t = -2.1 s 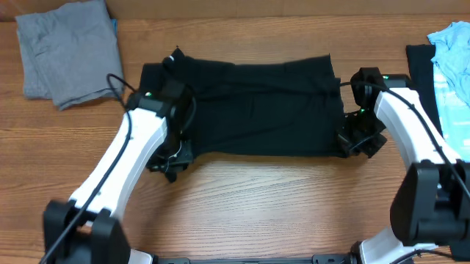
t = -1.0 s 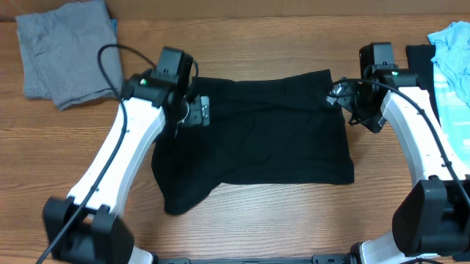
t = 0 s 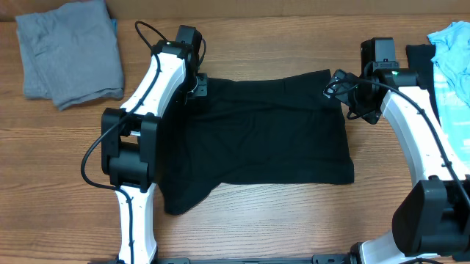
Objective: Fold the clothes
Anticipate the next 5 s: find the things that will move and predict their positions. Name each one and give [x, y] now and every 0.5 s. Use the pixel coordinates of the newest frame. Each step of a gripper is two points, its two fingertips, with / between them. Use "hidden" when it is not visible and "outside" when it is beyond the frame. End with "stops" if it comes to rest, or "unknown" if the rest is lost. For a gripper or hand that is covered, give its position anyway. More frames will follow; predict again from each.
robot's left gripper: [185, 99]/[202, 98] [196, 99]/[197, 99] [195, 93]/[198, 93] [189, 102]/[204, 102] [198, 107]/[204, 107] [200, 106]/[200, 106] [200, 106]/[200, 106] [201, 100]/[201, 100] stops
robot's right gripper: [328, 92]/[359, 111] [328, 85]/[358, 103] [323, 87]/[352, 104] [323, 88]/[352, 105] [324, 87]/[351, 103] [321, 87]/[345, 100] [328, 92]/[341, 99] [338, 94]/[339, 94] [331, 90]/[346, 98] [330, 93]/[343, 100] [340, 90]/[340, 90]

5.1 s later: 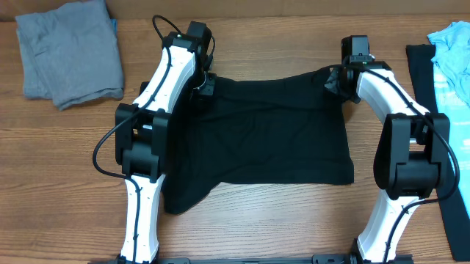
black t-shirt: [246, 132] [247, 129] [244, 120] [239, 106] [239, 106] [239, 106] [239, 106] [241, 109] [244, 111] [260, 123] [260, 123]
robot's left gripper: [201, 98]/[201, 98] [202, 83]/[202, 83] [201, 51]/[201, 51] [196, 18]/[202, 19] [156, 47]/[189, 48] [158, 89]/[193, 88] [159, 97]/[195, 96] stops
robot's right gripper: [341, 88]/[341, 88] [341, 83]/[341, 83] [346, 50]/[346, 50] [336, 38]/[350, 47] [335, 75]/[363, 92] [334, 104]/[366, 121] [322, 128]/[351, 143] [327, 131]/[341, 139] [344, 156]/[344, 156] [363, 175]/[368, 178] [355, 122]/[384, 144]

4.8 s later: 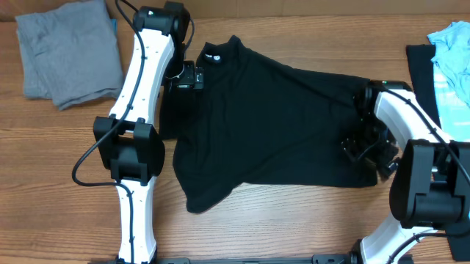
robot's left gripper: [159, 96]/[195, 94] [161, 93]/[196, 90] [162, 93]/[197, 90] [162, 92]/[197, 90] [162, 92]/[197, 89] [163, 91]/[198, 88] [164, 86]/[199, 83] [180, 59]/[211, 54] [210, 40]/[237, 39] [221, 48]/[245, 50] [240, 51]/[241, 51]
robot's right gripper: [355, 160]/[385, 180] [342, 81]/[371, 101] [357, 84]/[379, 98] [351, 89]/[372, 100] [360, 93]/[367, 96] [365, 94]/[365, 94] [374, 65]/[376, 66] [371, 59]/[376, 62] [356, 74]/[373, 84] [355, 79]/[372, 89] [355, 75]/[374, 86]

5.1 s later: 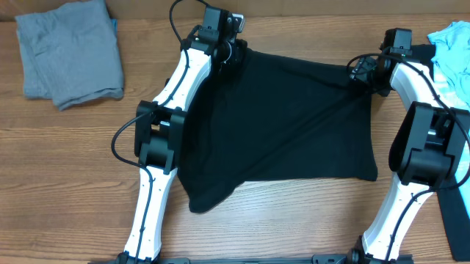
black t-shirt: [262, 120] [262, 116] [262, 115] [261, 115] [261, 115] [261, 115] [261, 115] [262, 114] [265, 111] [269, 107] [269, 107]
robot's left gripper: [240, 51]/[240, 51] [235, 36]/[235, 36] outside/[235, 0] [196, 39]/[226, 40] [189, 60]/[219, 61] [187, 70]/[217, 71] [187, 70]/[217, 71] [186, 70]/[217, 71] [187, 68]/[217, 69] [188, 62]/[218, 63] [183, 65]/[214, 66]
robot's right gripper: [355, 74]/[374, 85] [357, 70]/[375, 80] [356, 65]/[376, 76] [357, 54]/[378, 65] [346, 59]/[365, 68] [343, 61]/[362, 69] [347, 61]/[366, 69] [354, 64]/[358, 66] [362, 53]/[363, 53] [372, 33]/[403, 48] [370, 47]/[402, 66]

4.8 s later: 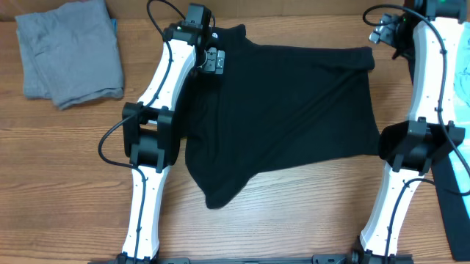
black t-shirt: [269, 107] [269, 107] [269, 107] [269, 107] [270, 110] [279, 119] [286, 124] [289, 126] stops
robot's left gripper: [186, 67]/[217, 68] [169, 59]/[204, 61] [164, 63]/[199, 64] [165, 65]/[201, 66] [166, 66]/[201, 67] [166, 66]/[201, 67] [168, 71]/[203, 72] [172, 91]/[207, 90] [166, 89]/[206, 89] [169, 156]/[206, 151] [207, 197]/[239, 194]
robot's right gripper: [379, 47]/[414, 64] [366, 69]/[401, 89] [359, 136]/[392, 154] [370, 142]/[391, 161] [373, 155]/[373, 155] [384, 172]/[385, 173] [390, 173]/[412, 197] [380, 153]/[404, 181] [374, 145]/[398, 173] [374, 140]/[398, 168] [374, 141]/[398, 168]

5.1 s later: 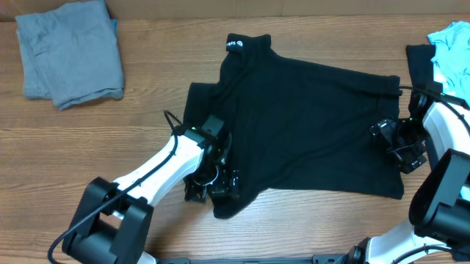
black t-shirt: [289, 127] [289, 127] [289, 128] [278, 130] [259, 138] [255, 140] [255, 140] [255, 140] [264, 138] [268, 137] [268, 137]
robot's left gripper: [204, 203]/[237, 198] [200, 212]/[231, 206] [215, 207]/[216, 207] [177, 194]/[177, 194] [127, 193]/[149, 173] [123, 198]/[153, 172] [123, 197]/[153, 172] [124, 196]/[154, 172] [125, 192]/[155, 167] [150, 165]/[181, 151] [145, 194]/[176, 179]
robot's right gripper: [374, 142]/[398, 169] [374, 143]/[398, 169] [373, 144]/[398, 170] [367, 142]/[391, 169] [348, 132]/[374, 156] [354, 130]/[362, 138] [353, 129]/[356, 133] [354, 125]/[354, 125] [377, 108]/[377, 108] [414, 72]/[423, 84] [391, 77]/[408, 93]

